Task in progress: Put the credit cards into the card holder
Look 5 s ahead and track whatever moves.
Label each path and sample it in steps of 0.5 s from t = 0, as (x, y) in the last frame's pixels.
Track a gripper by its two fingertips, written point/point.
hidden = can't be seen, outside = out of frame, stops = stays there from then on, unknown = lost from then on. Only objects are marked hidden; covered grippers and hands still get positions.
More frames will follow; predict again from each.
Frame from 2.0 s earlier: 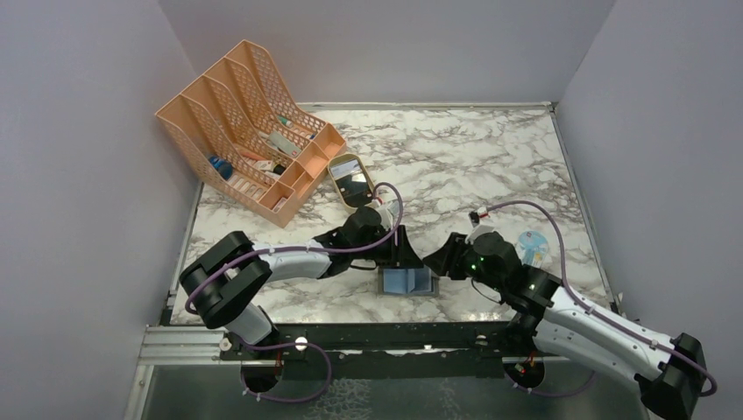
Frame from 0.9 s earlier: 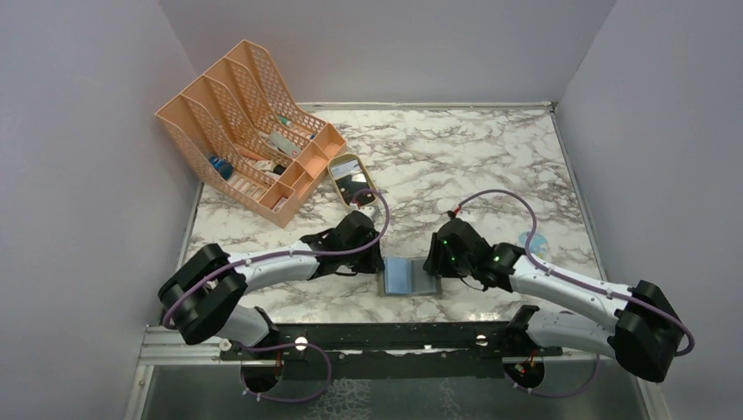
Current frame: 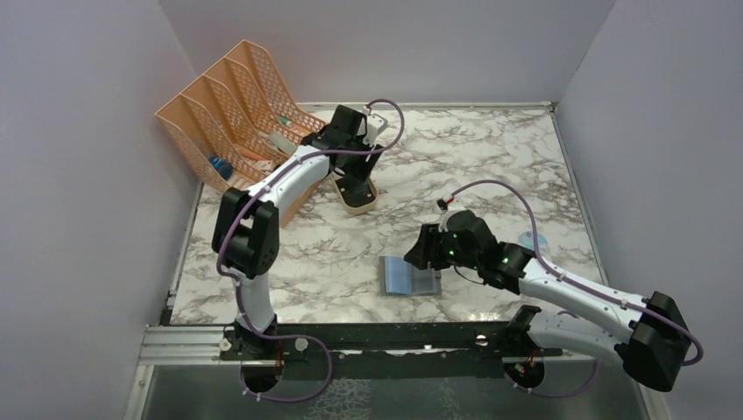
robot's left gripper: (351, 164)/(368, 175) (344, 175)/(359, 192) (341, 172)/(353, 186) (339, 169)/(351, 182) (337, 168)/(349, 182) (336, 166)/(349, 181) (336, 166)/(348, 181) (339, 169)/(346, 177) (351, 174)/(351, 174) (349, 174)/(360, 191) (346, 171)/(355, 185)
robot's right gripper: (406, 256)/(420, 255) (402, 245)/(416, 242) stops

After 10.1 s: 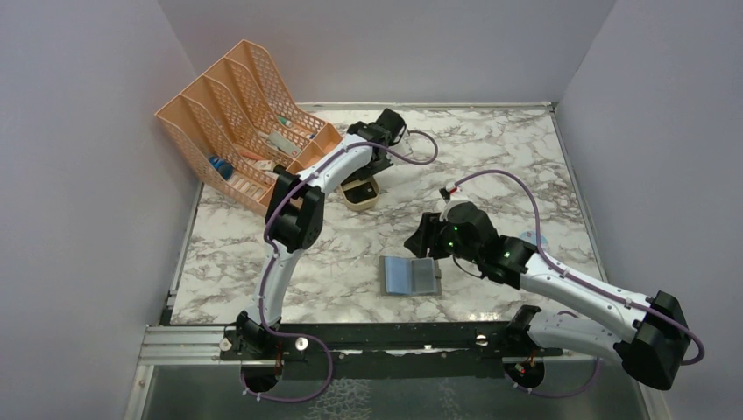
black credit card: (359, 187) (359, 187) (360, 182) (367, 162) (369, 195) (395, 238) (406, 264) (405, 277) stops
robot's left gripper: (352, 168)/(356, 175) (354, 173)/(355, 174) (354, 170)/(354, 170) (356, 162)/(356, 162) (370, 191)/(370, 191) (390, 233)/(390, 233) (403, 259)/(403, 259) (398, 273)/(398, 273) (396, 277)/(396, 277) (398, 276)/(398, 276) (400, 270)/(400, 270)
robot's right gripper: (406, 243)/(420, 241) (407, 241)/(421, 239) (407, 241)/(421, 240) (406, 243)/(420, 241) (416, 255)/(430, 254) (428, 264)/(442, 264) (433, 274)/(441, 274) (433, 276)/(440, 276) stops

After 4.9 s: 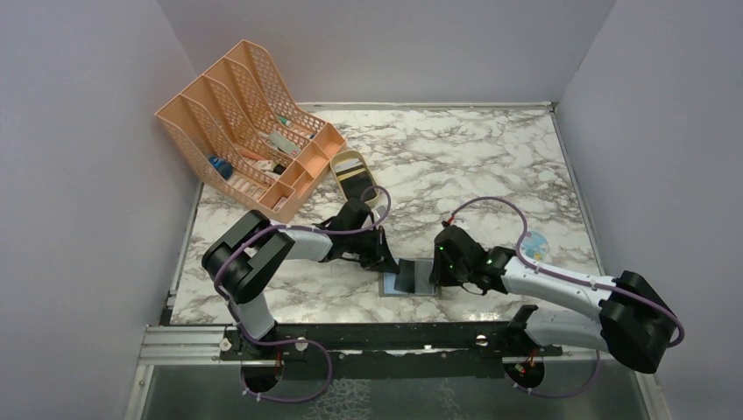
black credit card: (405, 276) (415, 277) (421, 277) stops
robot's left gripper: (400, 270)/(400, 270) (408, 272)/(408, 272) (414, 274)/(414, 274) (415, 276)/(419, 275) (409, 269)/(420, 267) (385, 209)/(400, 212) (357, 177)/(374, 188) (351, 179)/(364, 194) (347, 173)/(359, 189) (347, 173)/(359, 189) (350, 181)/(361, 199)
robot's right gripper: (430, 279)/(437, 279) (430, 279)/(437, 279) (429, 278)/(436, 279) (429, 276)/(436, 277) (427, 272)/(437, 272) (424, 261)/(437, 260) (421, 255)/(435, 253) (420, 249)/(434, 247) stops

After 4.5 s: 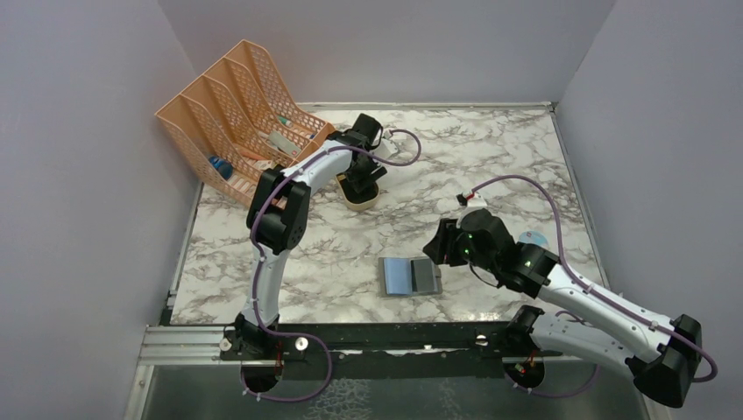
robot's left gripper: (347, 173)/(359, 189) (350, 181)/(362, 199) (345, 169)/(355, 186) (347, 171)/(352, 179) (345, 167)/(356, 186) (352, 173)/(362, 193) (348, 169)/(357, 185) (345, 164)/(354, 182) (344, 165)/(351, 179) stops

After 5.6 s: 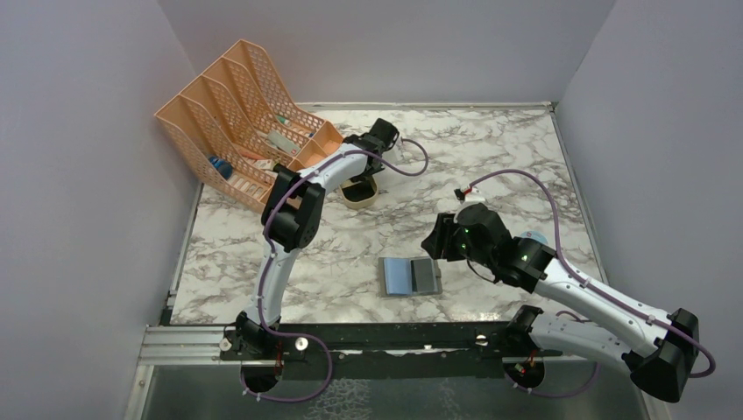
robot's left gripper: (342, 164)/(346, 173) (342, 163)/(345, 172) (339, 158)/(341, 164) (340, 159)/(347, 173) (345, 160)/(354, 179) (344, 164)/(351, 179) (351, 169)/(353, 172) (354, 178)/(357, 183) (350, 175)/(360, 190) (346, 163)/(356, 180) (341, 157)/(351, 173)

